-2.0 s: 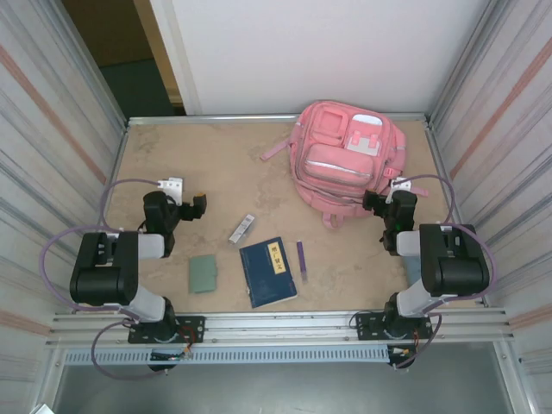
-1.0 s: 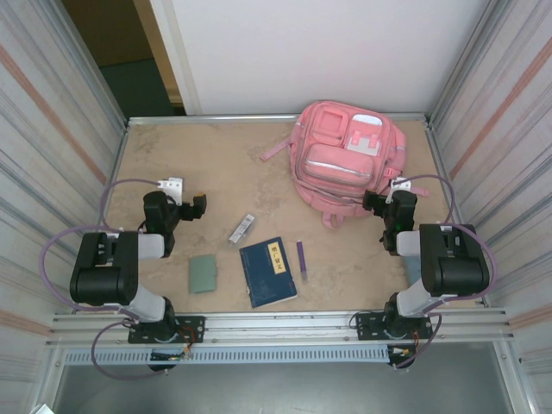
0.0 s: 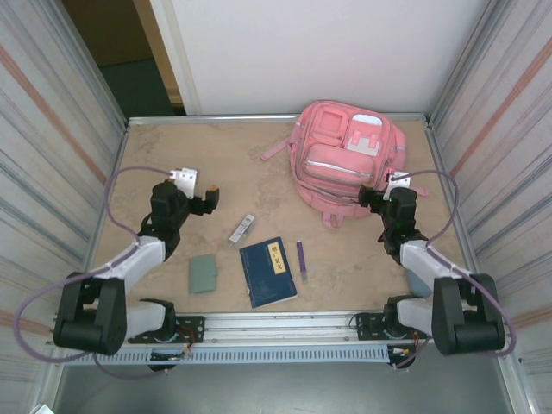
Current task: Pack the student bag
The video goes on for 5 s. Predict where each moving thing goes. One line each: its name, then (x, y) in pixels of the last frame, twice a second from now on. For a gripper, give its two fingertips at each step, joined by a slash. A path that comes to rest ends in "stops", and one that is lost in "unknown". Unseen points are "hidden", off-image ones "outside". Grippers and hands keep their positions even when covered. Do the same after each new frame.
pink backpack: (346, 159) (344, 158) (342, 157) (337, 158) (329, 163) stops
robot's left gripper: (185, 178)/(215, 185) (204, 165)/(229, 168) (234, 188)/(259, 191) (256, 199)/(280, 202) (271, 195)/(290, 195) (287, 200)/(302, 200) (282, 203)/(297, 202) (281, 208)/(291, 205) (284, 205)/(285, 204) stops
robot's right gripper: (367, 184)/(397, 187) (360, 182)/(384, 193) (358, 198)/(374, 209) (333, 205)/(340, 210) (331, 203)/(343, 211) (366, 205)/(372, 210) (367, 194)/(373, 198) (364, 195)/(370, 199) (361, 202)/(366, 205) (359, 213)/(359, 213) (364, 211)/(364, 211)

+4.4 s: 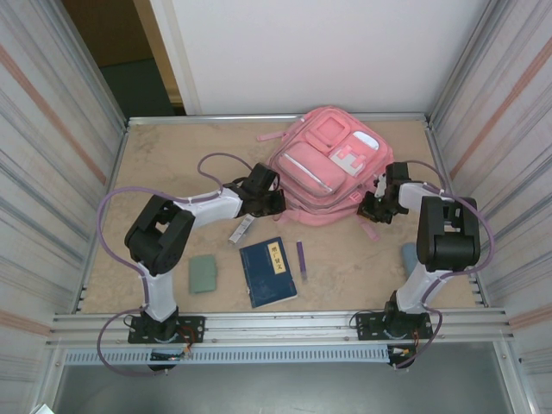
robot's left gripper: (286, 205)/(286, 204) (287, 204)/(288, 204) (290, 205)/(291, 205) (292, 205)/(292, 205) (293, 206)/(294, 206) (294, 206)/(294, 206) (295, 205)/(296, 205) (296, 205)/(296, 204) (299, 207)/(300, 207) (292, 211)/(298, 211) (309, 220)/(314, 221)
robot's right gripper: (358, 213)/(360, 213) (363, 211)/(363, 211) (360, 215)/(367, 218) (364, 208)/(372, 211) (367, 205)/(372, 207) (367, 206)/(371, 208) (366, 207)/(369, 208) (363, 215)/(363, 215) (331, 219)/(333, 220) (321, 218)/(323, 218) (318, 216)/(320, 217)

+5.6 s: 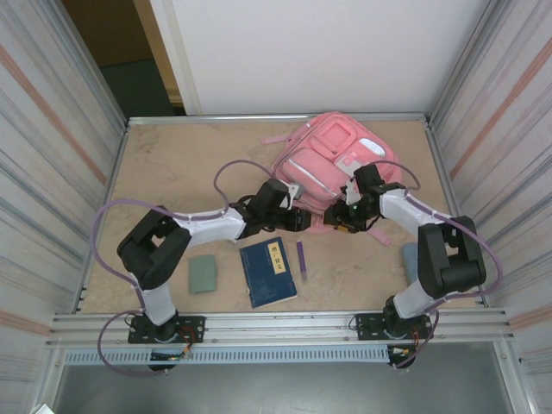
robot's left gripper: (306, 218)/(314, 220) (302, 222)/(311, 224) (306, 223)/(317, 227) (315, 214)/(329, 218) (310, 216)/(324, 220) (316, 217)/(316, 217) (329, 217)/(329, 217) (335, 223)/(335, 223) (331, 226)/(331, 226) (339, 225)/(339, 225) (321, 215)/(321, 215)
robot's right gripper: (323, 222)/(333, 226) (346, 202)/(363, 216) (336, 206)/(346, 220) (337, 212)/(337, 212) (335, 205)/(335, 205) (337, 202)/(337, 202) (335, 197)/(343, 215) (342, 211)/(344, 215) (347, 207)/(351, 218) (343, 212)/(351, 227) (356, 214)/(356, 214)

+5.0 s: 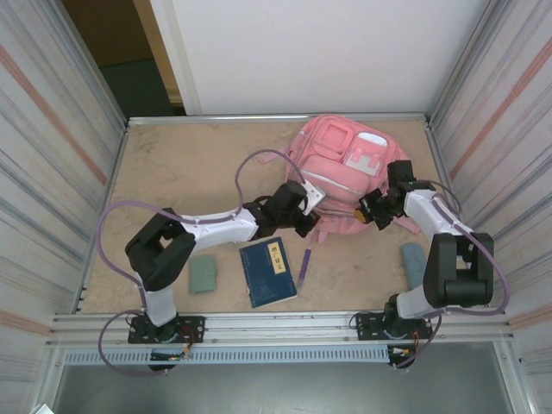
pink backpack: (345, 173) (345, 169) (348, 169) (348, 172) (349, 176) (350, 177) (351, 178) (350, 181) stops
robot's left gripper: (320, 215)/(320, 215) (342, 210)/(342, 210) (344, 219)/(344, 219) (317, 211)/(317, 211) (348, 219)/(348, 219) (344, 223)/(344, 223) (317, 206)/(317, 206) (285, 182)/(285, 182) (305, 200)/(305, 200) (315, 211)/(315, 211) (290, 192)/(299, 198)
robot's right gripper: (356, 214)/(357, 214) (359, 200)/(368, 217) (349, 216)/(350, 219) (357, 211)/(359, 215) (357, 204)/(367, 222) (362, 220)/(362, 221) (368, 216)/(368, 216) (369, 214)/(369, 214) (344, 208)/(354, 225) (341, 226)/(341, 227) (344, 216)/(344, 216)

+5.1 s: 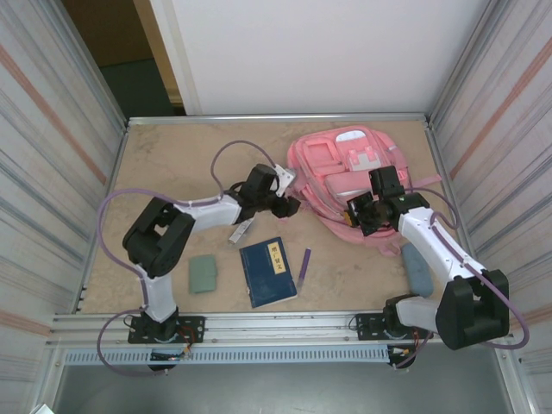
pink backpack: (350, 184) (350, 182) (351, 180) (349, 175) (346, 173) (338, 174) stops
dark blue book: (268, 272) (268, 272) (268, 272) (268, 272) (268, 272) (268, 272) (268, 272) (268, 272) (267, 273) (263, 266) (270, 219)
robot's left gripper: (289, 193)/(301, 202) (323, 177)/(334, 208) (335, 170)/(343, 192) (332, 165)/(333, 168) (320, 148)/(321, 150) (299, 176)/(307, 186) (265, 203)/(281, 211) (239, 264)/(261, 261) (245, 265)/(265, 259) (254, 254)/(264, 250) (250, 221)/(252, 220)
robot's right gripper: (344, 215)/(344, 215) (338, 198)/(338, 198) (343, 194)/(343, 194) (366, 194)/(376, 209) (348, 214)/(361, 223) (315, 245)/(329, 247) (294, 255)/(305, 255) (279, 258)/(284, 258) (279, 259)/(282, 259) (273, 258)/(277, 258) (280, 230)/(295, 225)

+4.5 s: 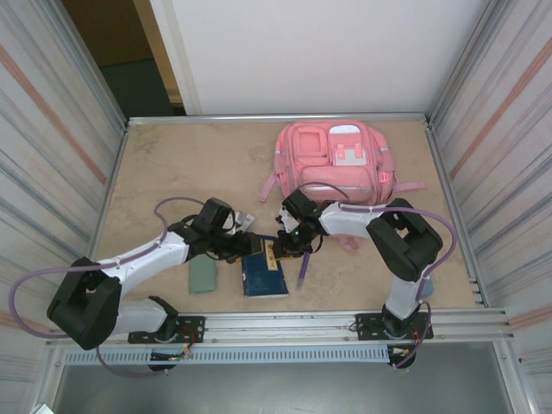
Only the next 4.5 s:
dark blue book: (263, 266) (270, 219) (281, 181) (311, 179) (344, 167) (367, 178) (386, 190) (383, 210) (365, 200) (347, 182)
robot's left gripper: (254, 254)/(264, 249) (250, 222)/(252, 221) (269, 169)/(270, 168) (293, 175)/(294, 172) (296, 185)/(307, 191) (320, 183)/(324, 202) (328, 192)/(329, 204) (326, 175)/(326, 175) (326, 138)/(327, 139) (330, 154)/(331, 154)
robot's right gripper: (273, 258)/(277, 258) (280, 231)/(294, 227) (302, 206)/(317, 225) (310, 197)/(310, 198) (350, 174)/(351, 176) (385, 189)/(387, 191) (383, 204)/(384, 205) (390, 225)/(391, 227) (360, 217)/(361, 219) (349, 192)/(349, 194)

